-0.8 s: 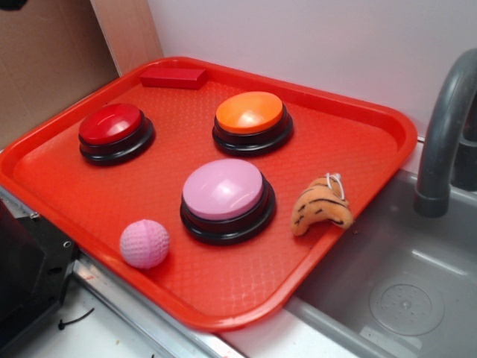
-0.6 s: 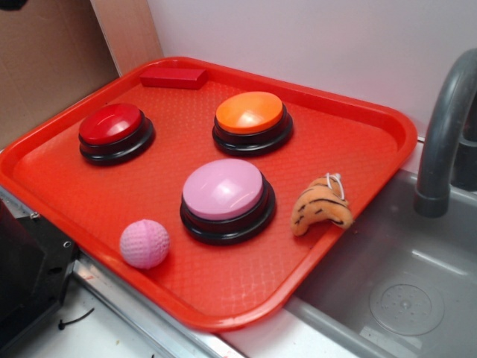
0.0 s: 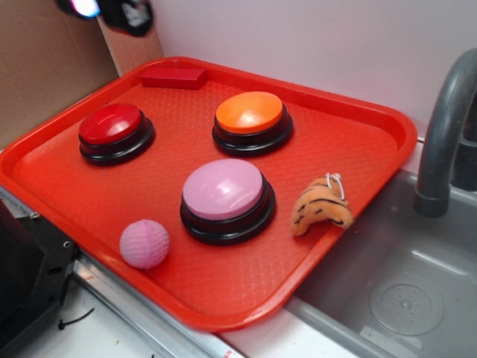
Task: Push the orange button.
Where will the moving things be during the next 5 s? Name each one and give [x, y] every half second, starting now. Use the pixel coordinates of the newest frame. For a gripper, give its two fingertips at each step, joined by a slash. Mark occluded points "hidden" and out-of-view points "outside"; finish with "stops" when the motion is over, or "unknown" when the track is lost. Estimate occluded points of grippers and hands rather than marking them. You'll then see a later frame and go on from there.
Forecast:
robot's right gripper: [96, 23]/[138, 33] [125, 35]/[167, 44] [179, 50]/[223, 63] [214, 78]/[260, 88] [231, 97]/[273, 110] [229, 96]/[269, 112] [215, 66]/[255, 84] [218, 52]/[259, 69] [205, 41]/[246, 58] [196, 31]/[237, 47] [180, 19]/[224, 34]

